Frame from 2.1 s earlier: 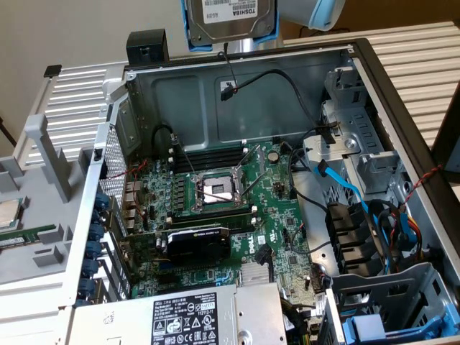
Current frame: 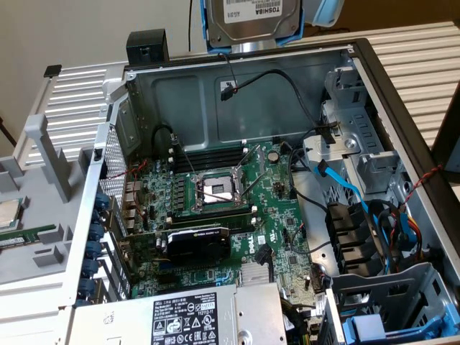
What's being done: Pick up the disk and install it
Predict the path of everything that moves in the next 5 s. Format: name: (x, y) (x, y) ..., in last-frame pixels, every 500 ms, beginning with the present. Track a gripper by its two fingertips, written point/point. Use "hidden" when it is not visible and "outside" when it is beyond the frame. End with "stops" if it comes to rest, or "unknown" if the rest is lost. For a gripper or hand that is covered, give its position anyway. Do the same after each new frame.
Toshiba hard disk in blue caddy: (252, 0) (256, 0) (261, 0) (265, 2) (270, 5) (276, 9) (282, 14) (290, 19) (299, 23) (309, 25) (320, 27)

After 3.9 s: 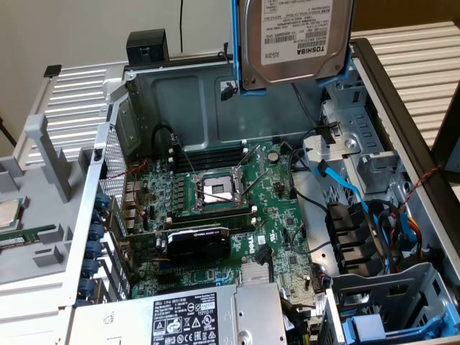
Toshiba hard disk in blue caddy: (297, 22) (307, 24) (318, 27) (328, 28) (339, 29) (347, 31) (355, 33) (363, 38) (370, 46) (378, 52) (390, 52)

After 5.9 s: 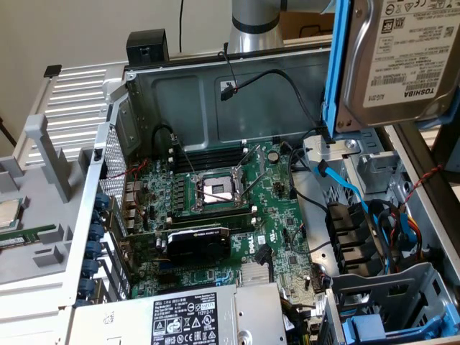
Toshiba hard disk in blue caddy: (411, 50) (426, 48) (437, 46) (442, 49) (442, 49) (442, 49) (443, 50) (446, 53) (451, 59) (456, 68) (457, 83)

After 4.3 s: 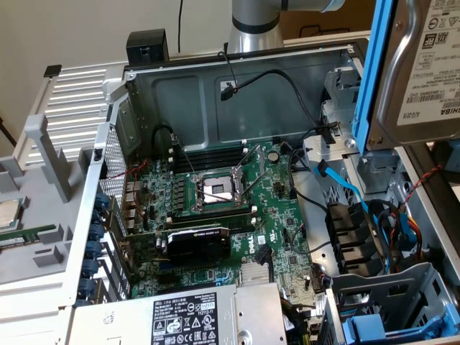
Toshiba hard disk in blue caddy: (455, 63) (456, 77) (458, 91) (459, 106) (459, 119) (459, 132) (459, 145) (459, 158) (459, 171) (457, 183) (455, 195)

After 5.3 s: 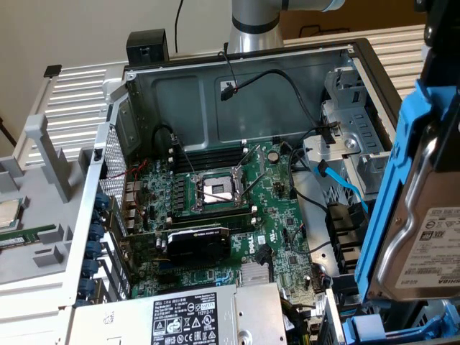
Toshiba hard disk in blue caddy: (454, 202) (450, 207) (448, 207) (447, 206) (446, 205) (446, 205) (444, 205) (441, 207) (438, 209) (435, 212) (432, 213)
black two-finger gripper: (453, 170)/(441, 155) (449, 176)/(436, 161) (447, 177)/(435, 162) (445, 176)/(433, 161) (445, 175)/(432, 160) (444, 175)/(432, 160) (442, 176)/(430, 161) (438, 179)/(426, 164) (433, 183)/(422, 167) (429, 186)/(418, 171) (425, 189)/(414, 174)

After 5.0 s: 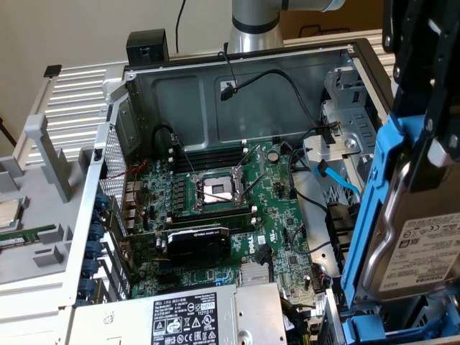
black two-finger gripper: (425, 189)/(414, 174) (420, 188)/(410, 173) (417, 187)/(407, 172) (416, 186)/(405, 171) (416, 185)/(405, 170) (417, 185)/(406, 170) (418, 185)/(408, 170) (418, 185)/(408, 170) (418, 187)/(408, 172) (418, 189)/(407, 174) (418, 191)/(407, 176)

